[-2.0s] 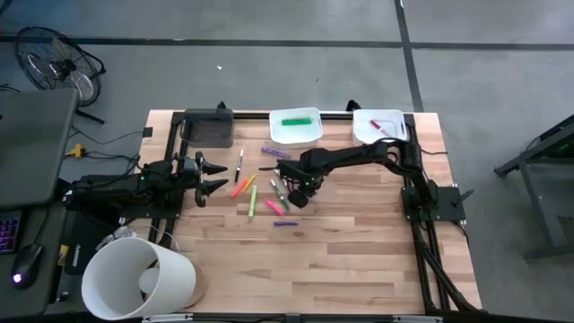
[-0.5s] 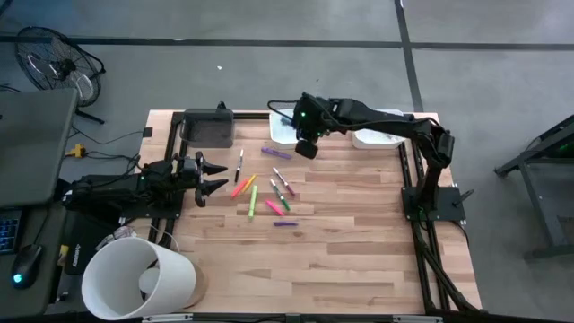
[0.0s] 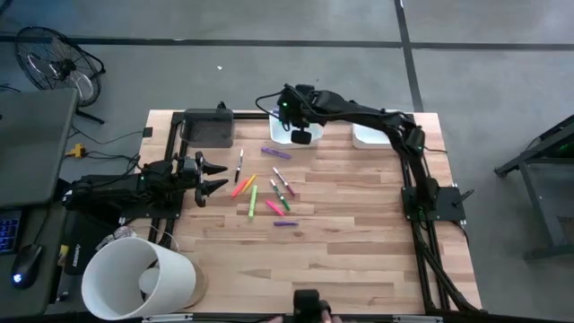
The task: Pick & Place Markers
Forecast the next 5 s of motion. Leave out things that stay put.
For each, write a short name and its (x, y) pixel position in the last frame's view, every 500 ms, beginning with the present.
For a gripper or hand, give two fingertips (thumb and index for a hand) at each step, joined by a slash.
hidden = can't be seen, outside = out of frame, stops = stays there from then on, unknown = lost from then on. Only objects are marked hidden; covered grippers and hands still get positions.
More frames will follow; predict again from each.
purple highlighter: (288, 114) hidden hidden hidden hidden hidden hidden hidden (297, 127) stops
robot's right gripper: (297, 116)/(298, 113) (301, 124)/(301, 121) (305, 128)/(304, 125) (305, 129)/(304, 125) (305, 131)/(305, 126) (289, 157)/(289, 151) (280, 164)/(281, 158) (282, 164)/(284, 156) (283, 158)/(286, 151) (282, 162)/(285, 154) (281, 163)/(284, 156)

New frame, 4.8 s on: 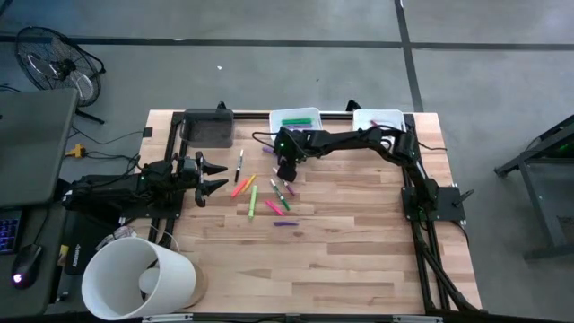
purple highlighter: (276, 153) (276, 155) (276, 157) (276, 158) (276, 159) (275, 160) (272, 162) (269, 164) (271, 162) (285, 160) (295, 148)
robot's right gripper: (281, 163)/(284, 156) (283, 172)/(285, 165) (280, 173)/(283, 166) (276, 158)/(280, 152) (275, 166)/(279, 159) (274, 173)/(278, 167) (276, 171)/(277, 169) (274, 171)/(276, 169) (276, 168)/(277, 167) (295, 168)/(296, 166) (307, 160)/(308, 158)

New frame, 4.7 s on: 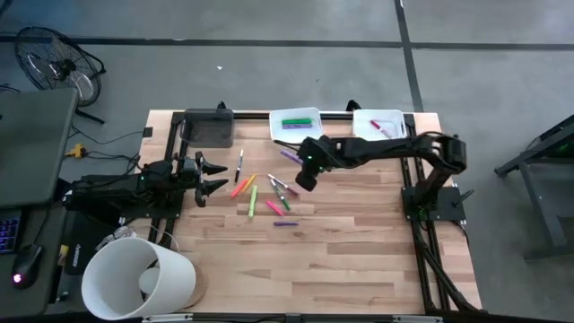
purple highlighter: (294, 159) (295, 140) (297, 122) (296, 114) (297, 120) hidden hidden hidden hidden hidden hidden
hand on the left: outside outside outside (320, 319)/(310, 310) (308, 317)/(300, 309) (303, 318)/(295, 310) (301, 321)/(292, 313) outside outside outside outside
hand on the right: outside outside outside (341, 319)/(340, 304) (335, 317)/(331, 302) (333, 316)/(328, 300) (332, 318)/(328, 302) outside outside outside outside
robot's right gripper: (302, 166)/(304, 164) (309, 152)/(310, 149) (306, 127)/(307, 124) (306, 116)/(306, 113) (305, 118)/(305, 115) (303, 122)/(303, 119) (303, 124)/(302, 121) (303, 125)/(303, 117) (298, 142)/(299, 133) (291, 179)/(292, 170) (285, 201)/(286, 192)

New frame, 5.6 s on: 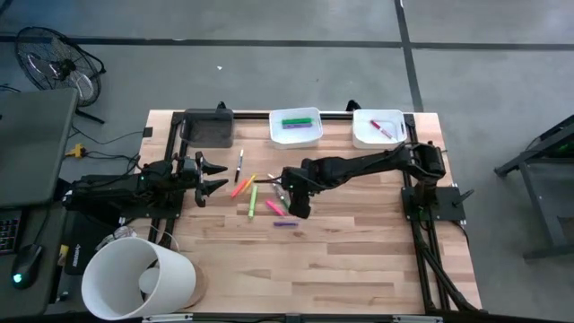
robot's right gripper: (294, 197)/(297, 188) (288, 186)/(291, 179) (287, 187)/(290, 179) (292, 189)/(296, 182) (292, 188)/(296, 180) (290, 191)/(295, 181) (289, 197)/(294, 187) (291, 196)/(294, 190) (293, 194)/(294, 192) (294, 193)/(294, 192) (299, 189)/(300, 188)

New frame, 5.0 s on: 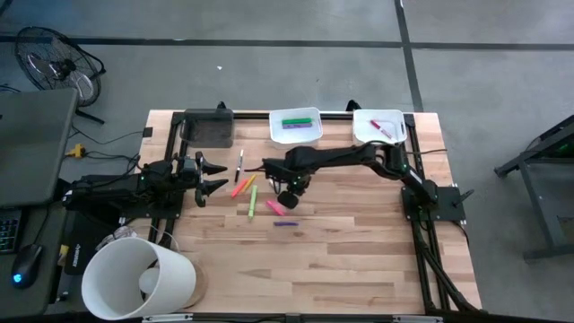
robot's right gripper: (299, 189)/(300, 188) (317, 181)/(318, 180) (346, 173)/(347, 172) (370, 173)/(371, 172) (376, 140)/(377, 139) (388, 136)/(389, 134) (386, 137)/(390, 133) (370, 151)/(374, 146) (347, 188)/(348, 181) (302, 207)/(304, 201) (289, 197)/(292, 191)

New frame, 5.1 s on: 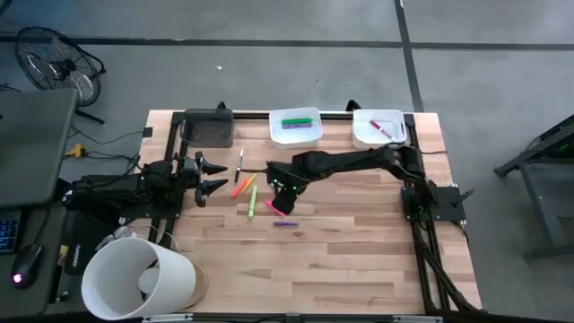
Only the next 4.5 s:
robot's right gripper: (286, 197)/(290, 191) (278, 198)/(285, 189) (279, 195)/(287, 185) (279, 198)/(287, 189) (283, 206)/(292, 197) (285, 211)/(291, 205) (288, 210)/(291, 208) (289, 208)/(290, 208) (293, 207)/(293, 206) (306, 198)/(306, 198)

